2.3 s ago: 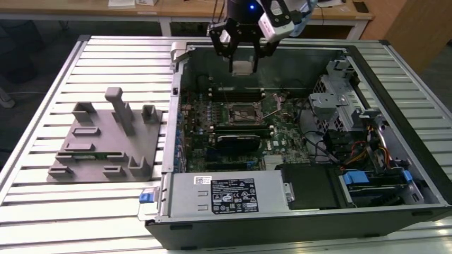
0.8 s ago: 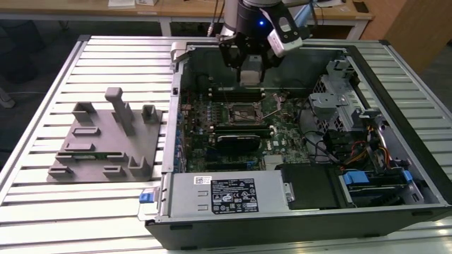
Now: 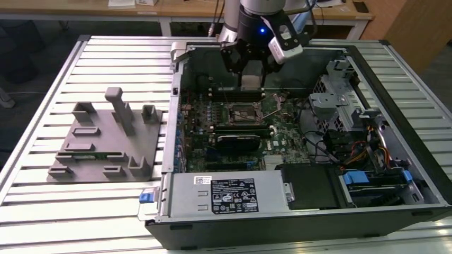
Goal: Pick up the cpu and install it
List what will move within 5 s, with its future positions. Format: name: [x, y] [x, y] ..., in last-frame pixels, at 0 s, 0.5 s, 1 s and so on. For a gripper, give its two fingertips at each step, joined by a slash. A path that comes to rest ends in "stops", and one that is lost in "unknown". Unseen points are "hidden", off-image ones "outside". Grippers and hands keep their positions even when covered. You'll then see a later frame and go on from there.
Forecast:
gripper: [259, 89]/[240, 88] [259, 92]/[240, 91] [258, 95]/[240, 95] [258, 96]/[240, 95] stops

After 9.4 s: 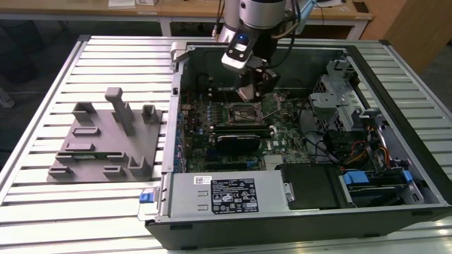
silver square CPU: [248, 92] [248, 92] [248, 92] [248, 92] [248, 93] [248, 93] [248, 94] [248, 96] [248, 98] [248, 100] [248, 102]
gripper: [255, 104]/[245, 93] [254, 105]/[245, 93] [253, 105]/[246, 93] [252, 106]/[247, 93] [251, 106]/[247, 93] [250, 106]/[248, 93] [249, 107]/[249, 94] [249, 109]/[248, 95] [249, 111]/[248, 97] [249, 113]/[247, 99] [249, 115]/[247, 102]

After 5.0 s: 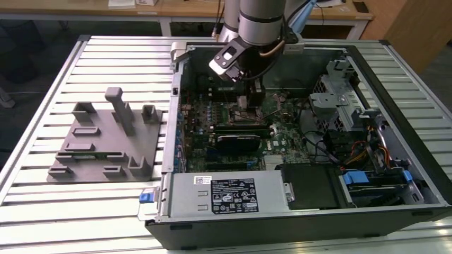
silver square CPU: [248, 102] [248, 104] [247, 105] [247, 106] [247, 107] [247, 108] [246, 109] stops
gripper: [249, 115]/[247, 102] [249, 116]/[246, 103] [248, 116]/[246, 103] [248, 117]/[245, 104] [247, 118]/[245, 106] [247, 119]/[245, 107] [247, 120]/[245, 108] stops

